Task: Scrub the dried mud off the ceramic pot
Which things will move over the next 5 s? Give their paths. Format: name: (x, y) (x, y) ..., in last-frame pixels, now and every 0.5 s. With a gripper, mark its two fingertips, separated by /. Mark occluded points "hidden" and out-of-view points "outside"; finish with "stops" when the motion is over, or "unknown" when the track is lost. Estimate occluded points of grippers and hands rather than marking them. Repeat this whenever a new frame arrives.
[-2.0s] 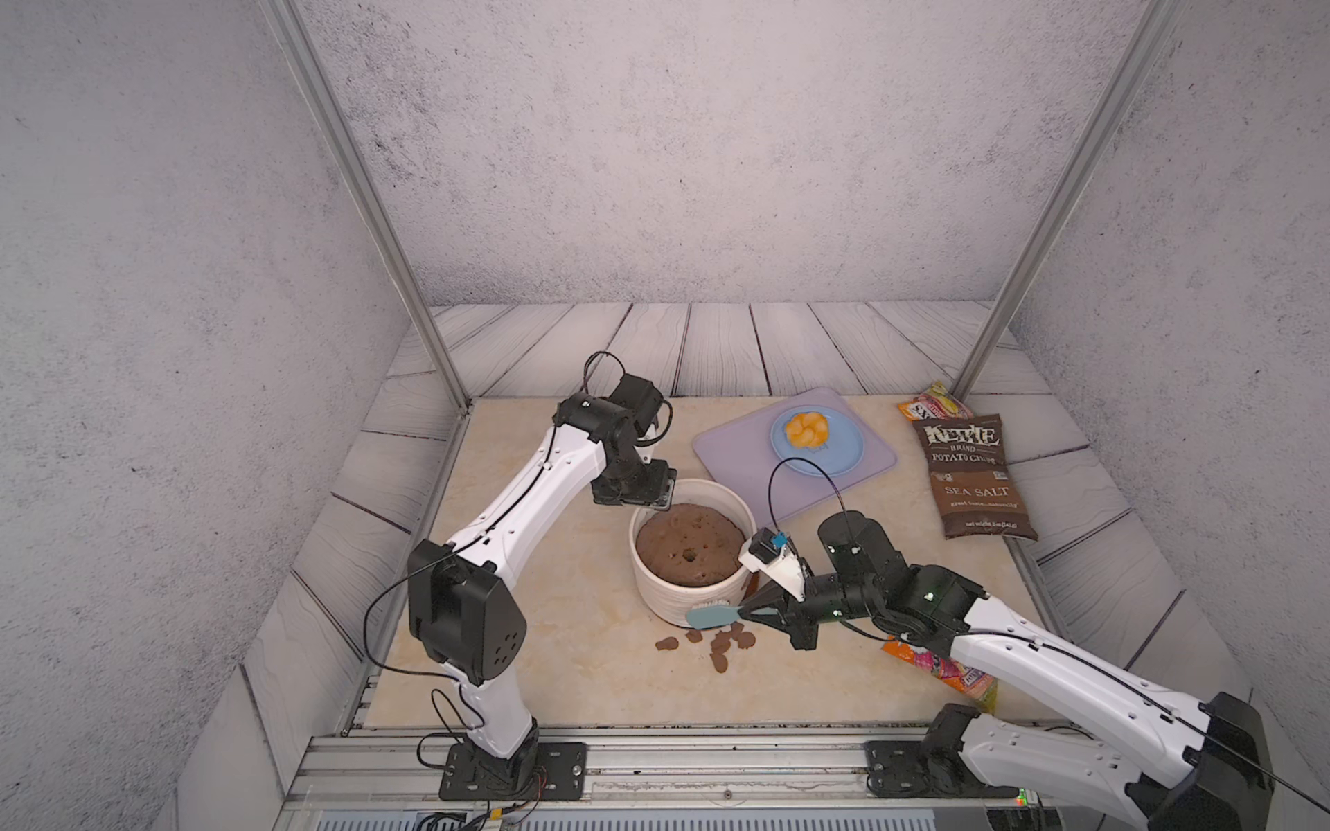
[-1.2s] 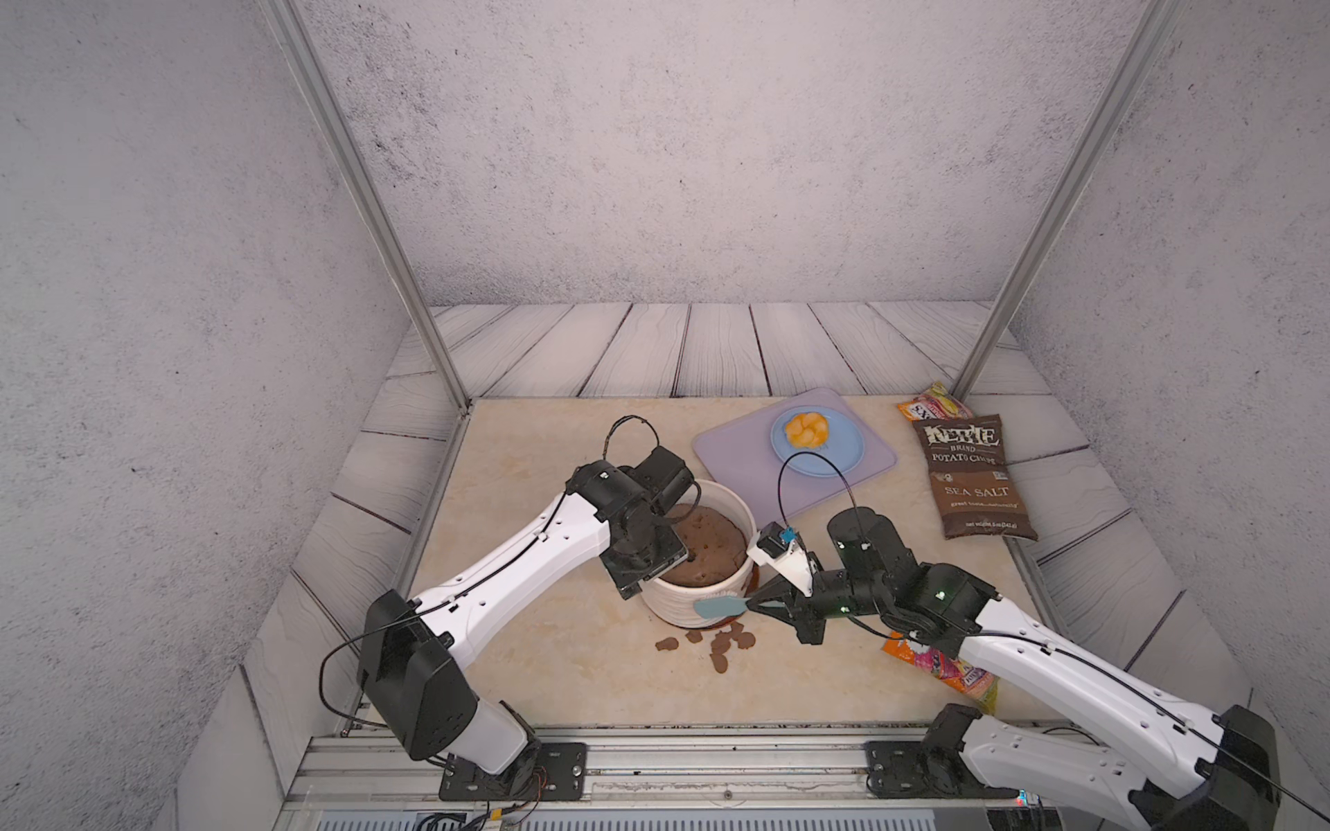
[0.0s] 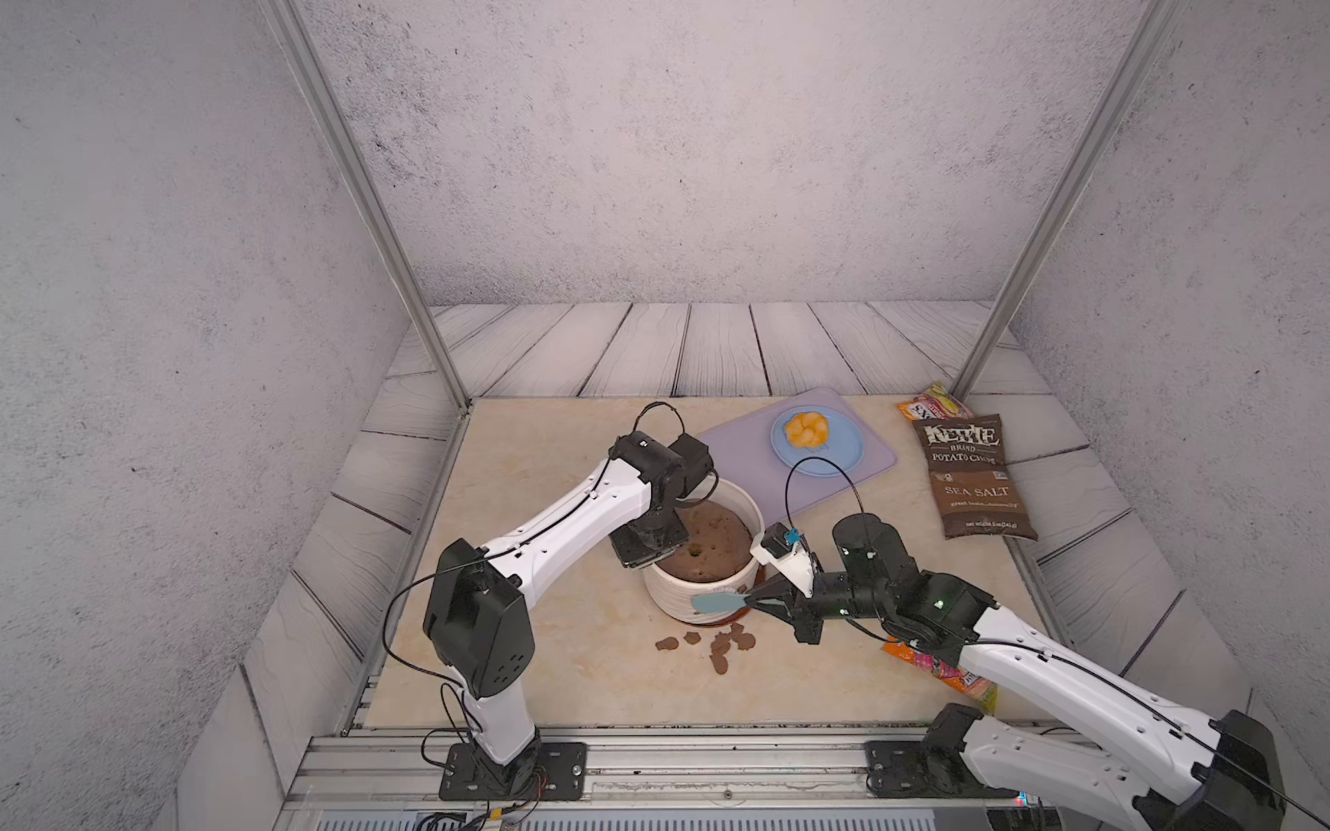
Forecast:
light blue scrub brush: (740, 602) (737, 610) (742, 622) (758, 634) (754, 625) (741, 615) (734, 614) (739, 625) stops
robot's left gripper: (643, 565)/(650, 562) (645, 559)/(653, 556) (645, 559)/(653, 556) (646, 557)/(654, 554) (649, 539)/(657, 539) (644, 528)/(652, 530) (646, 529)/(653, 530) (645, 529)/(652, 530) (644, 528)/(652, 529) (642, 524)/(650, 526) (640, 509)/(647, 512)
robot's right gripper: (747, 599)/(747, 598) (740, 608)/(741, 606) (745, 628)/(746, 626) (765, 638)/(766, 636) (758, 626)/(758, 624) (751, 606)/(752, 604) (736, 606)/(737, 604) (740, 630)/(741, 628) stops

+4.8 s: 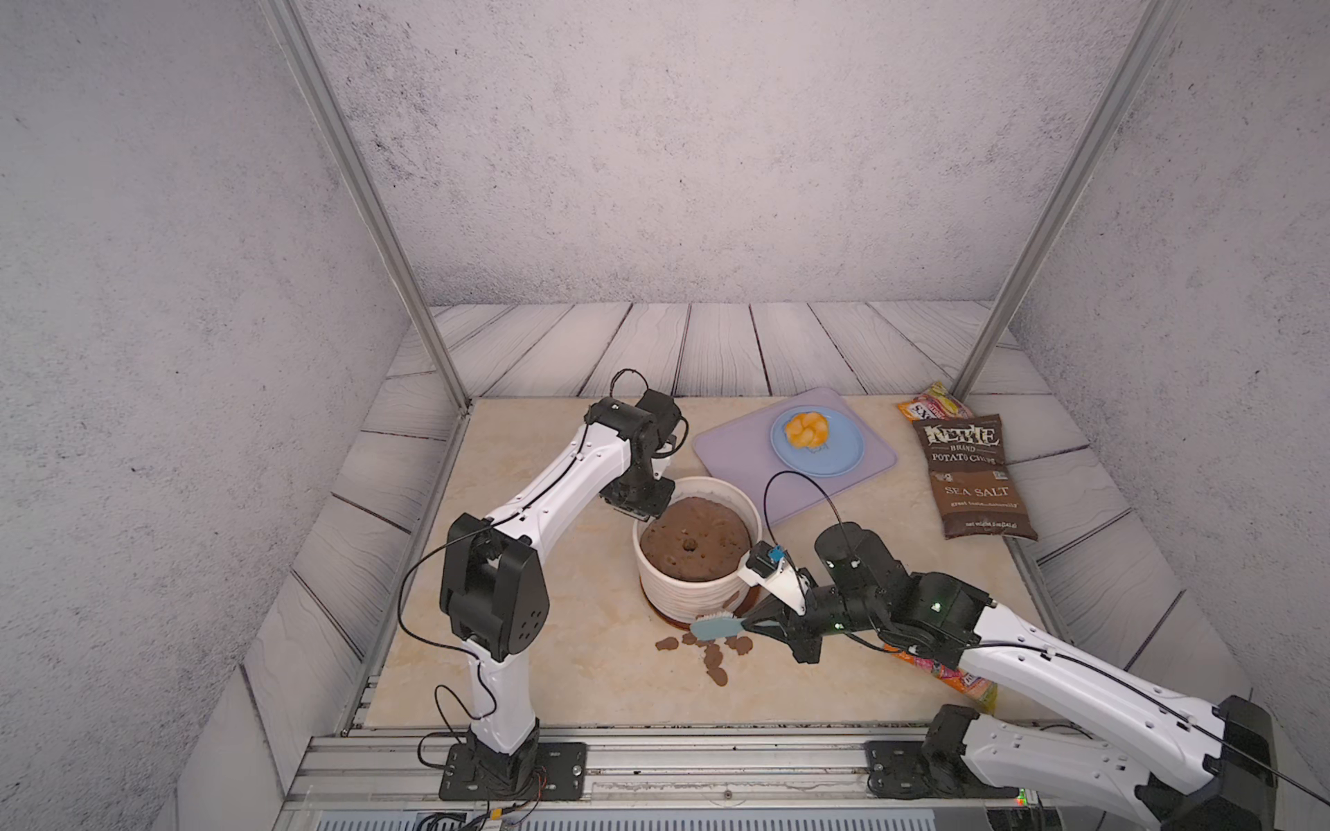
light blue scrub brush: (738, 623) (742, 627) (742, 623) (742, 619) (743, 617) (739, 612) (731, 595) (731, 594) (736, 608) (740, 625) (735, 627)
robot's left gripper: (639, 515)/(646, 518) (641, 501)/(650, 506) (624, 489)/(661, 499) (620, 540)/(654, 526) (638, 563)/(651, 555) (637, 558)/(643, 555) (637, 531)/(644, 530) (640, 522)/(647, 522) (641, 522)/(648, 522) (641, 518)/(648, 519) (645, 505)/(651, 508)
robot's right gripper: (743, 626)/(744, 624) (744, 628)/(745, 626) (745, 624)/(745, 623) (743, 618)/(744, 616) (746, 618)/(747, 616) (742, 615)/(742, 613) (733, 589)/(734, 588) (728, 587)/(728, 585) (732, 603)/(733, 601) (741, 628)/(742, 627) (737, 628)/(737, 626)

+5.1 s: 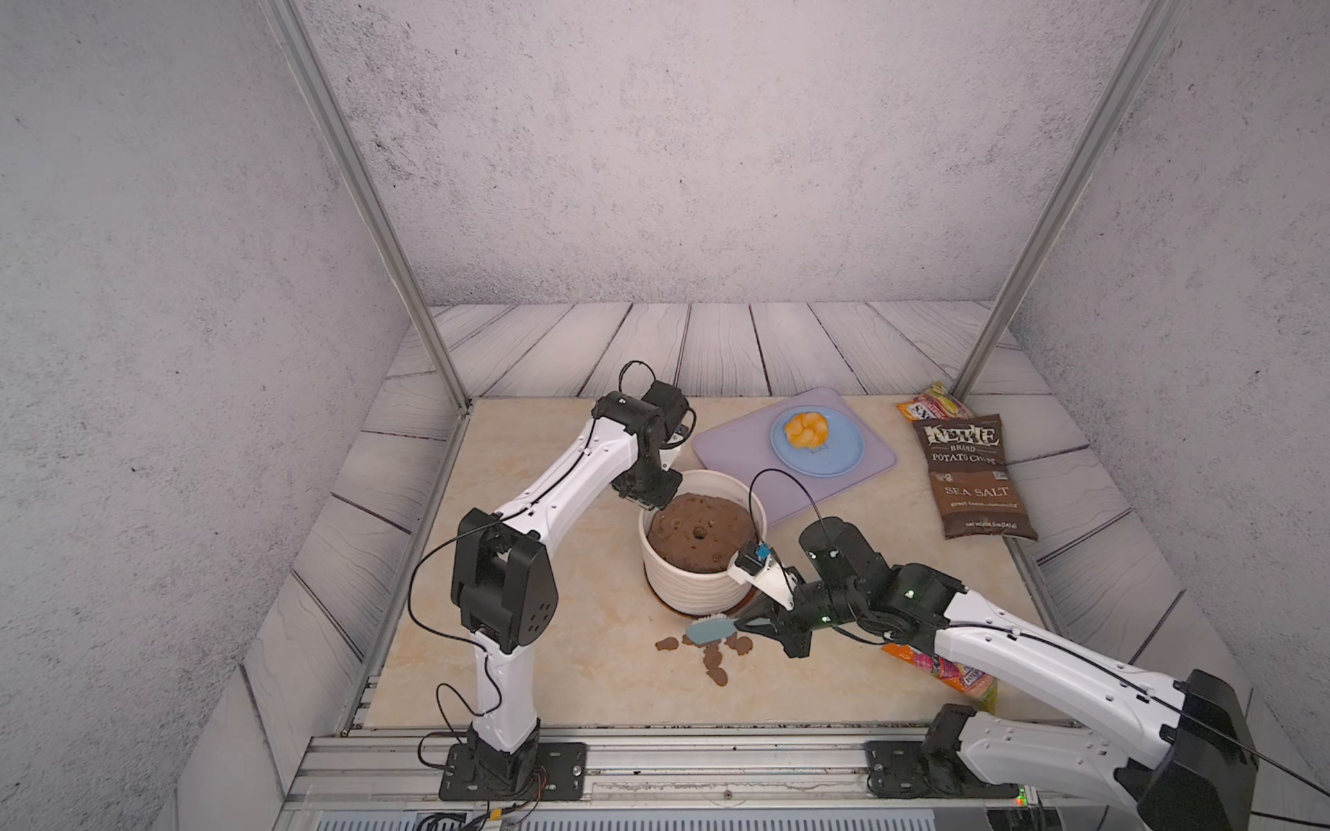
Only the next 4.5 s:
light blue scrub brush: (734, 625) (736, 617) (739, 612) (752, 613) (763, 609) (780, 592) (798, 571) (802, 569) (794, 580) (796, 584)
robot's left gripper: (647, 502)/(653, 505) (656, 492)/(661, 497) (657, 488)/(662, 494) (650, 472)/(664, 491) (635, 447)/(677, 471) (577, 457)/(632, 465) (542, 518)/(596, 514) (552, 529)/(604, 524) stops
robot's right gripper: (737, 626)/(737, 624) (738, 618)/(739, 616) (740, 611)/(740, 609) (753, 615)/(754, 613) (763, 610)/(763, 609) (801, 589)/(802, 588) (800, 551)/(802, 550) (797, 559)/(799, 559) (794, 576)/(806, 581) (792, 578)/(811, 585)

